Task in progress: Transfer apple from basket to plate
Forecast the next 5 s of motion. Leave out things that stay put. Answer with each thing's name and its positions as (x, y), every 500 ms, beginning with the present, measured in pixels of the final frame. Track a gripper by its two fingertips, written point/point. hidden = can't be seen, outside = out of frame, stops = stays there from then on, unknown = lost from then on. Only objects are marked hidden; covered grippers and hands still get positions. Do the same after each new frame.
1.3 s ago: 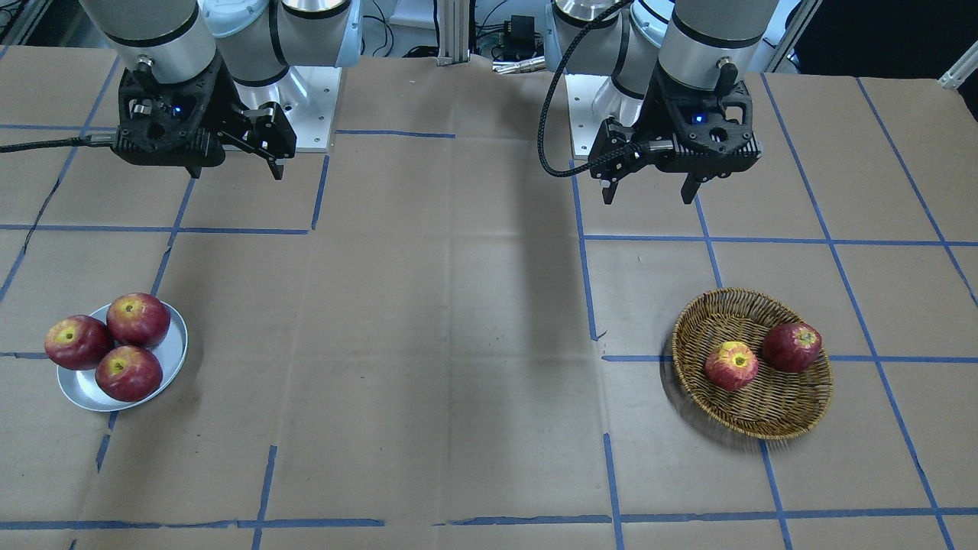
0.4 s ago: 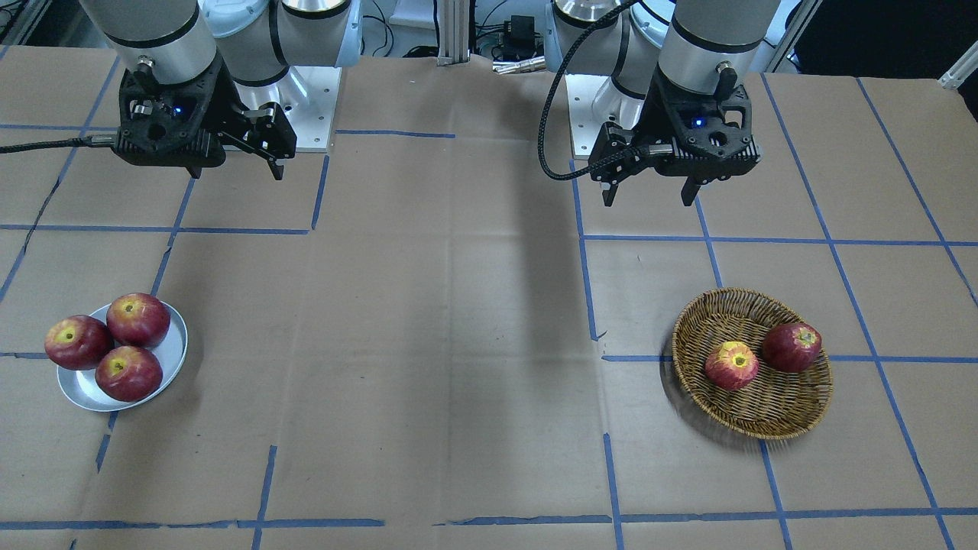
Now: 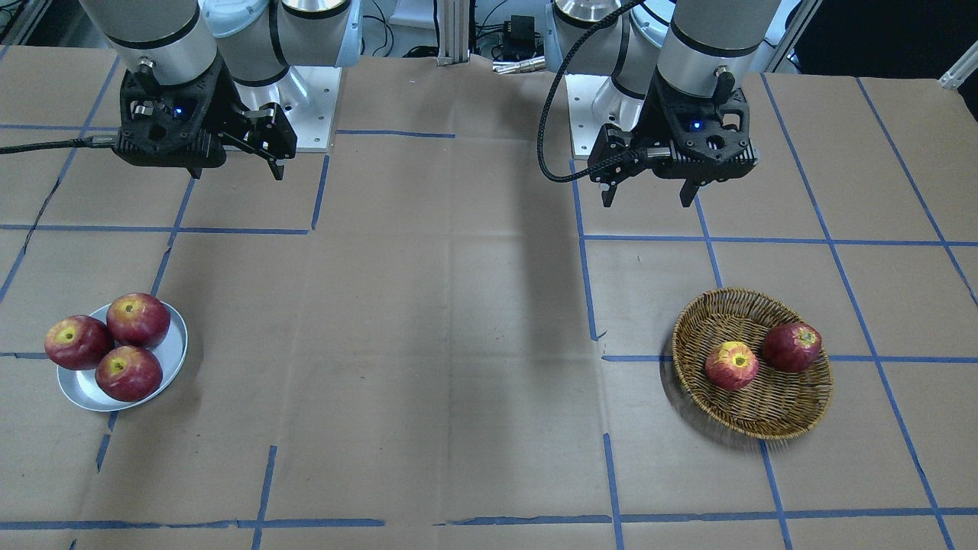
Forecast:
small red-yellow apple: (730, 365) (730, 365) (730, 365) (730, 365) (730, 365) (730, 365) (730, 365) (728, 365) (642, 352) (581, 344) hidden
robot's left gripper: (680, 202)/(609, 202) (677, 202)/(608, 202) (713, 232)/(644, 227) (764, 319)/(700, 308) (781, 371)/(723, 350) (758, 388)/(705, 363) (752, 385)/(702, 361) (737, 383)/(704, 366) (712, 374)/(678, 363) (550, 348)/(514, 346) (475, 353)/(441, 354)

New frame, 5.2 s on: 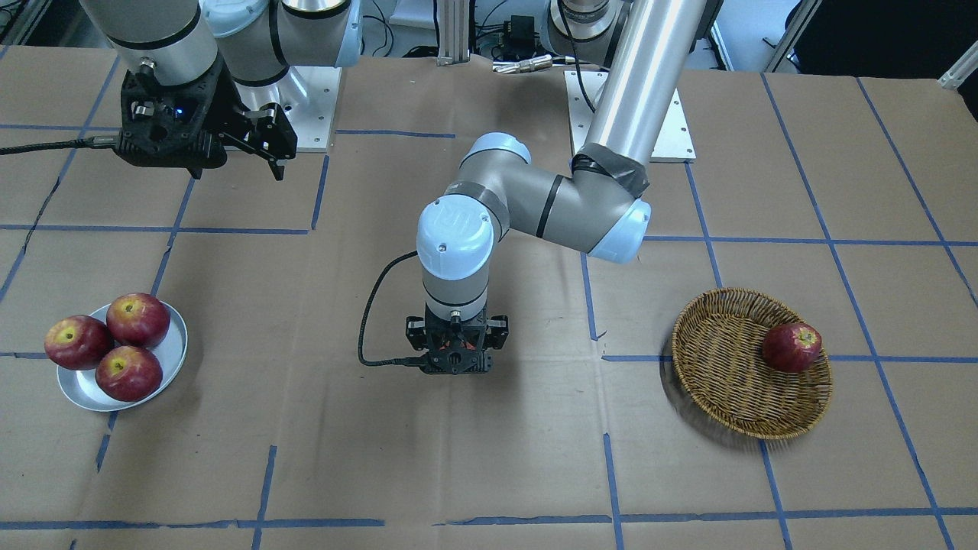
robot's left gripper: (471, 354)/(439, 354) (471, 353)/(437, 354) (468, 353)/(433, 353) (463, 352)/(426, 351) (467, 347)/(414, 345) (521, 296)/(456, 291) (631, 183)/(560, 171) (654, 144)/(580, 131) (647, 152)/(577, 140) (650, 156)/(581, 145) (650, 158)/(582, 148)
robot's right gripper: (277, 175)/(202, 174) (277, 175)/(202, 174) (276, 175)/(201, 174) (276, 178)/(200, 176) (275, 188)/(199, 187) (279, 208)/(203, 208) (287, 229)/(212, 229) (352, 267)/(281, 267) (431, 312)/(366, 309) (470, 336)/(411, 333) (471, 340)/(414, 337)

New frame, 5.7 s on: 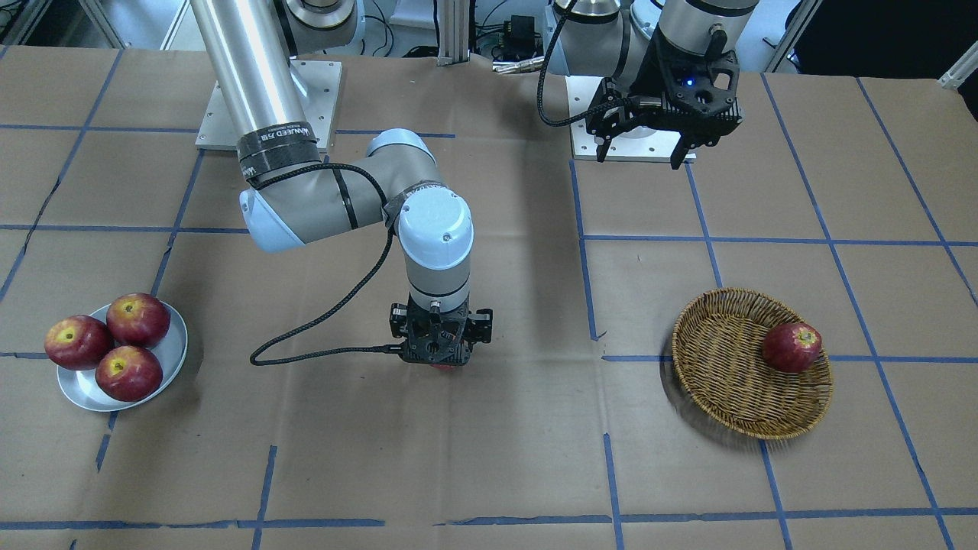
small red-yellow apple: (443, 345) (433, 339) (422, 332) (280, 316) (133, 300) (80, 308) (82, 320) (86, 326) (92, 330) stops
robot's left gripper: (669, 165)/(602, 158) (670, 167)/(603, 161) (674, 173)/(606, 166) (674, 182)/(604, 174) (667, 195)/(597, 185) stops
robot's right gripper: (468, 346)/(416, 342) (461, 354)/(427, 352) (442, 339)/(407, 337) (300, 308)/(258, 310) (132, 295)/(88, 302) (93, 310)/(52, 319) (106, 324)/(68, 333) (109, 328)/(71, 337) (114, 323)/(47, 339) (115, 302)/(40, 317) (198, 233)/(121, 241)

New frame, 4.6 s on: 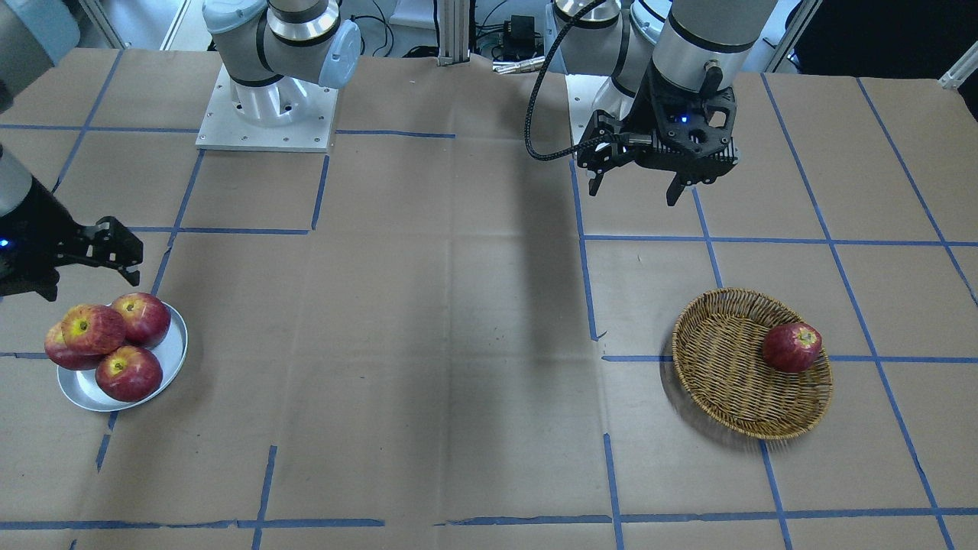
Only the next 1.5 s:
robot's right gripper: (131, 285)/(53, 299) (232, 212)/(155, 217) (268, 167)/(191, 167) (272, 161)/(195, 160)

